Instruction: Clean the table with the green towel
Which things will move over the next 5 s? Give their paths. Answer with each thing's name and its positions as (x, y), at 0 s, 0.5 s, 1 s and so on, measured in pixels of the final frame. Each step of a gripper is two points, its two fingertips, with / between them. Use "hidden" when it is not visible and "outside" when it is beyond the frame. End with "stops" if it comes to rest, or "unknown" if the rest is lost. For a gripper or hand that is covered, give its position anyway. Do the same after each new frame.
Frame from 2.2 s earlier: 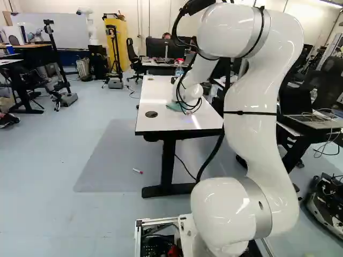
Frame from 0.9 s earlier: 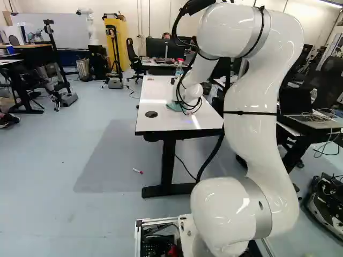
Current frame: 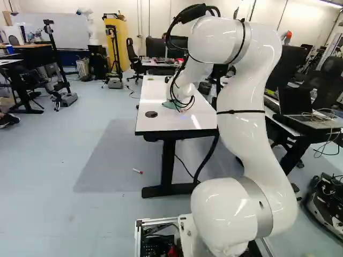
green towel: (172, 104) (166, 104) (166, 107) (170, 109) (173, 109) (175, 107) (178, 105) (173, 104) (169, 105) (166, 106) (169, 108)
robot's right gripper: (171, 101)/(173, 101) (165, 102)/(167, 101) (165, 105)/(167, 104) (169, 107)/(171, 106) (176, 107)/(178, 107) (180, 105)/(182, 105) (178, 103)/(180, 102) (172, 101)/(174, 101) (166, 101)/(168, 101) (164, 103)/(167, 103) (169, 105)/(171, 105)

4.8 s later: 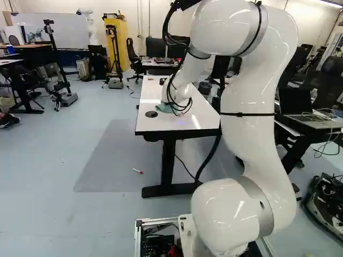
green towel: (167, 108) (172, 108) (176, 108) (178, 109) (178, 111) (179, 114) (182, 117) (188, 115) (196, 117) (204, 118) (212, 118)
robot's right gripper: (166, 105)/(169, 105) (173, 105)/(175, 105) (178, 105)/(180, 105) (179, 105)/(181, 105) (178, 108)/(180, 107) (178, 114)/(181, 113) (182, 115)/(184, 115) (188, 112)/(190, 112) (196, 113)/(199, 113) (205, 114)/(208, 115) (213, 115)/(216, 115)

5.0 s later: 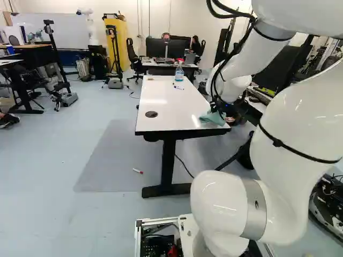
green towel: (213, 118) (215, 117) (215, 117) (212, 115) (206, 113) (200, 110) (192, 109) (184, 109) (176, 109) (168, 110) (160, 111)
robot's right gripper: (213, 115)/(216, 115) (215, 113)/(218, 113) (215, 113)/(218, 113) (214, 113)/(217, 113) (206, 109)/(209, 109) (200, 104)/(202, 104) (192, 107)/(195, 107) (183, 106)/(186, 106) (175, 106)/(178, 106) (167, 106)/(170, 106) (159, 108)/(161, 108)

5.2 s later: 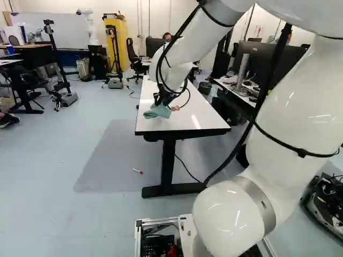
green towel: (158, 111) (159, 116) (159, 119) stops
robot's right gripper: (157, 109)/(160, 109) (153, 109)/(165, 108) (149, 108)/(170, 107) (149, 108)/(170, 107) (150, 108)/(171, 107) (153, 109)/(175, 108) (159, 111)/(180, 110) (166, 113)/(187, 112) (171, 115)/(193, 114) (174, 116)/(197, 116) (176, 117)/(199, 117)

